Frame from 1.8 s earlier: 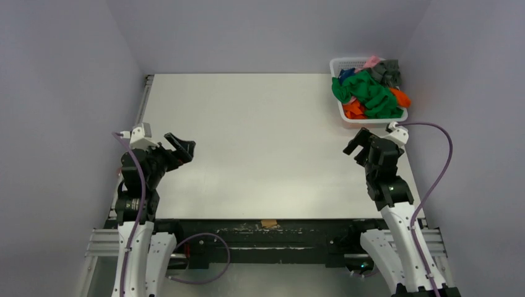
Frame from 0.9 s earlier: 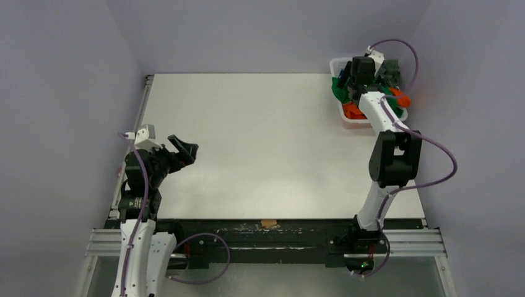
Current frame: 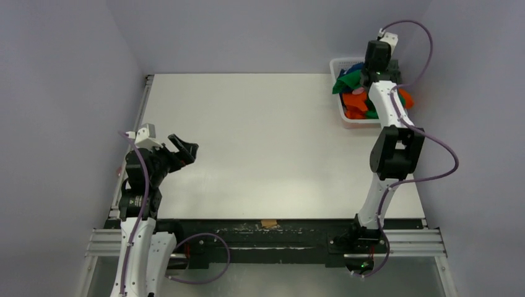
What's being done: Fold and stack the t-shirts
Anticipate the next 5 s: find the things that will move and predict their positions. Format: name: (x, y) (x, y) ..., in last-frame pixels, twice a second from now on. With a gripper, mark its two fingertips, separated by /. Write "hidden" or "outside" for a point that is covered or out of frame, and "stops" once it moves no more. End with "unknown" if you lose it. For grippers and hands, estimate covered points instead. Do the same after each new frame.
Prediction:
green t-shirt: (367, 89) (368, 87) (369, 75) (367, 80) (369, 86) (370, 84) (373, 81) (380, 66) (329, 56) (268, 107) (259, 138)
orange t-shirt: (374, 103) (375, 106) (374, 107) (375, 107) (374, 107) (373, 108) (371, 108) (377, 120) stops
blue t-shirt: (353, 71) (343, 81) (340, 86) (340, 88) (340, 89) (340, 89) stops
robot's left gripper: (176, 152)/(196, 144) (175, 152)/(196, 144) (176, 153)/(197, 145) (177, 153)/(197, 145) (178, 153)/(198, 145) (178, 153)/(199, 145) (179, 152)/(199, 145) (178, 152)/(199, 145) (179, 152)/(199, 145) (175, 156)/(195, 146) (184, 165)/(201, 152)
robot's right gripper: (374, 71)/(375, 71) (394, 44)/(396, 44) (371, 55)/(372, 56) (385, 40)/(387, 40) (374, 79)/(400, 86) (371, 101)/(387, 110) (382, 89)/(384, 90) (402, 44)/(404, 45) (335, 35)/(337, 36) (273, 85)/(275, 84) (316, 139)/(339, 142)

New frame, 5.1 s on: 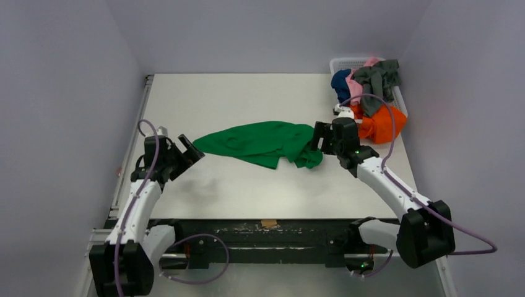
green t-shirt: (262, 143) (262, 143) (262, 143) (264, 143) (266, 143) (261, 136) (248, 125) (252, 70) (262, 91) (256, 133) (257, 136)
robot's left gripper: (185, 168)/(203, 154) (191, 152)/(205, 140) (197, 139)/(207, 130) (207, 136)/(214, 131) (217, 142)/(217, 141) (185, 110)/(186, 110) (160, 71)/(161, 71) (174, 16)/(175, 15) (179, 92)/(180, 92) (178, 159)/(194, 151) (207, 159)/(225, 152)
robot's right gripper: (311, 142)/(331, 144) (284, 153)/(300, 154) (288, 150)/(302, 153) (295, 145)/(296, 145) (301, 138)/(302, 138) (318, 116)/(319, 116) (325, 66)/(326, 66) (314, 12)/(315, 12) (312, 93)/(313, 93) (292, 166)/(314, 163) (299, 161)/(321, 163)

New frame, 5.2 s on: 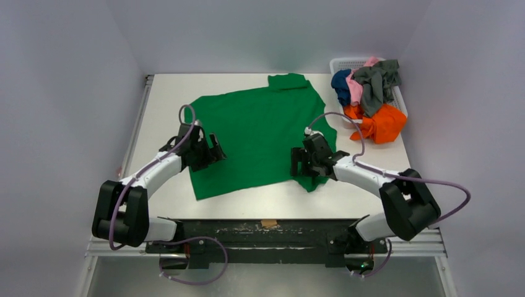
green t-shirt: (258, 136) (258, 137) (258, 137) (259, 141) (262, 148) (262, 149) (263, 148) stops
robot's left gripper: (208, 165)/(226, 157) (201, 166)/(220, 157) (202, 169)/(220, 160) (201, 168)/(220, 159) (197, 170)/(216, 161) (204, 173)/(222, 163) (211, 160)/(228, 151) (209, 160)/(227, 150) (207, 170)/(224, 160) (211, 178)/(228, 168) (209, 176)/(227, 166)
robot's right gripper: (291, 172)/(311, 172) (294, 204)/(313, 204) (289, 191)/(306, 191) (297, 197)/(298, 197) (289, 219)/(308, 221) (308, 199)/(327, 205) (321, 183)/(322, 183) (336, 176)/(355, 179) (308, 201)/(321, 202) (310, 204)/(324, 205) (306, 211)/(316, 211)

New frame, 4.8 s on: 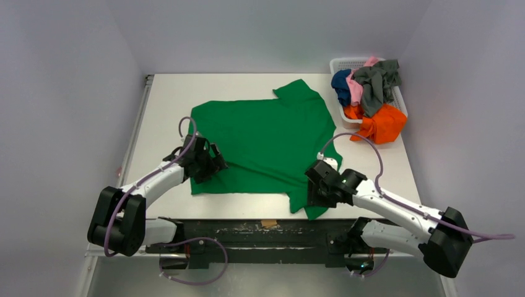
green t-shirt: (266, 146) (266, 146) (267, 148) (267, 149) (267, 148) (267, 145) (268, 138) stops
robot's left gripper: (210, 177)/(227, 167) (208, 176)/(225, 166) (203, 180)/(222, 169) (198, 157)/(219, 147) (208, 133)/(226, 123) (219, 121)/(236, 110) (225, 106)/(239, 94) (201, 121)/(220, 109) (185, 191)/(199, 180) (190, 179)/(197, 173) (196, 174)/(196, 174)
robot's right gripper: (309, 204)/(320, 204) (309, 212)/(313, 211) (328, 219)/(332, 219) (298, 168)/(324, 171) (289, 125)/(308, 131) (290, 105)/(307, 114) (290, 94)/(305, 104) (296, 111)/(317, 116) (308, 153)/(329, 159) (313, 149)/(334, 156) (319, 156)/(340, 163)

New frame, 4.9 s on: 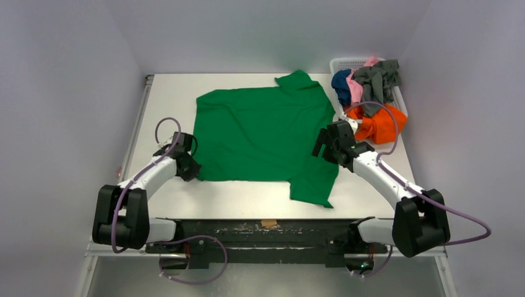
green t-shirt: (268, 135) (268, 136) (267, 140) (266, 146) (265, 141) (264, 133) (265, 132) (265, 132) (260, 128) stops
robot's left gripper: (196, 175)/(197, 175) (193, 176)/(193, 176) (191, 177)/(191, 176) (184, 185)/(185, 185) (187, 167)/(187, 167) (189, 150)/(189, 150) (177, 144)/(193, 127) (203, 156)/(222, 143) (202, 158)/(221, 146) (199, 156)/(218, 144) (203, 145)/(222, 133)
robot's right gripper: (316, 152)/(338, 159) (313, 194)/(333, 196) (316, 200)/(319, 200) (318, 216)/(319, 216) (319, 170)/(320, 170) (318, 148)/(319, 148) (308, 129)/(324, 133) (289, 149)/(307, 151) (277, 127)/(293, 130) (271, 113)/(286, 117) (287, 129)/(304, 133)

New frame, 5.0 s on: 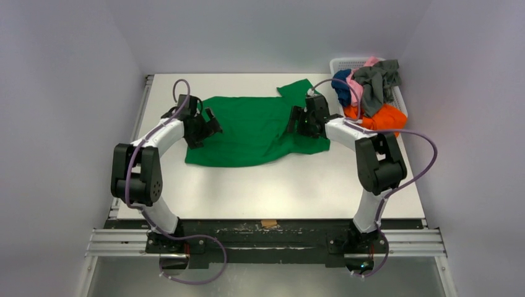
green t-shirt: (258, 127) (264, 132) (269, 145) (272, 161) (271, 168) stops
robot's left gripper: (203, 144)/(222, 132) (209, 147)/(227, 135) (212, 167)/(229, 156) (215, 191)/(231, 180) (201, 194)/(221, 182) (186, 135)/(206, 122) (192, 134)/(208, 125) (198, 139)/(209, 134) (206, 135)/(207, 135) (207, 135)/(207, 135) (207, 142)/(207, 142)
robot's right gripper: (287, 130)/(304, 133) (297, 147)/(314, 153) (306, 168)/(323, 174) (315, 188)/(333, 196) (314, 173)/(334, 180) (292, 108)/(313, 112) (288, 105)/(307, 107) (291, 111)/(309, 113) (298, 113)/(305, 114) (301, 113)/(302, 113) (303, 118)/(304, 118)

